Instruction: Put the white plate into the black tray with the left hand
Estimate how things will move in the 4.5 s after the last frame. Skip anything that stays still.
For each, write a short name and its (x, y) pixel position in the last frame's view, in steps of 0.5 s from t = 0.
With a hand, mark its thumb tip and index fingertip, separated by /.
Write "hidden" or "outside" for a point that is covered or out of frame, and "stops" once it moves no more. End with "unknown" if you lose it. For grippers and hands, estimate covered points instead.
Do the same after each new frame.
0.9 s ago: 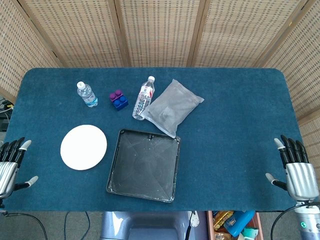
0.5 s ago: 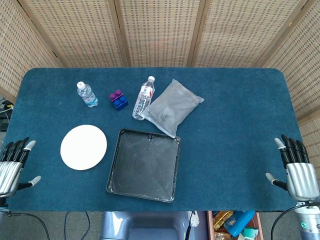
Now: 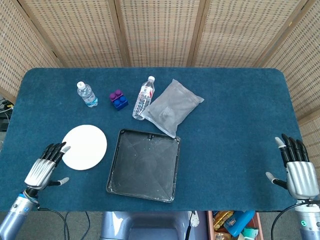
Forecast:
white round plate: (83, 147) (83, 147) (84, 147) (84, 145) (82, 139) (93, 129) (128, 148) (139, 159) (142, 164) (141, 164)
left robot hand: (69, 179)/(70, 147) (75, 175)/(77, 153) (80, 171)/(82, 157) (80, 166)/(81, 159) (75, 154)/(76, 152) (80, 143)/(81, 139) (113, 162)/(114, 159) (125, 175)/(130, 160) (114, 175)/(118, 146) (93, 166)/(92, 130)

